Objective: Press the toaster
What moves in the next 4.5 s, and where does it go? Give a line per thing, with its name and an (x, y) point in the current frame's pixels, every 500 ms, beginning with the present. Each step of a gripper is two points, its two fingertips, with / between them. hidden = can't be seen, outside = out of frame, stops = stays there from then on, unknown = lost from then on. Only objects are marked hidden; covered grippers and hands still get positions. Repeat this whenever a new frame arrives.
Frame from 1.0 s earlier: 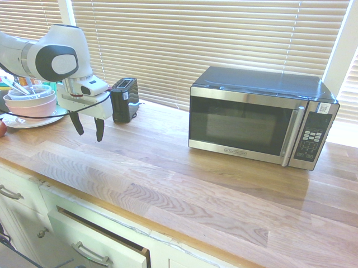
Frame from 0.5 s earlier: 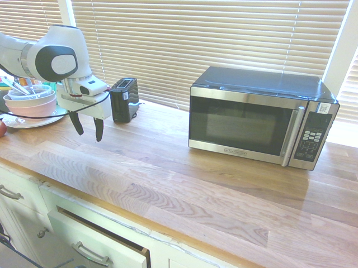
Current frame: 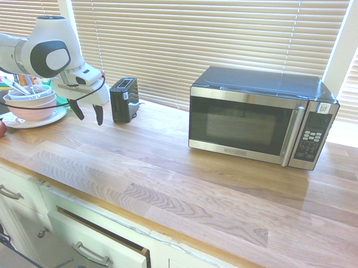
gripper: (101, 123)/(83, 118) (109, 104)/(92, 100) (120, 95)/(103, 94) (124, 90)/(107, 88) (124, 89)/(110, 88) (121, 89)/(113, 89) (117, 89)/(116, 89) (112, 88)/(112, 88) (114, 90)/(114, 90) (116, 99)/(116, 99)

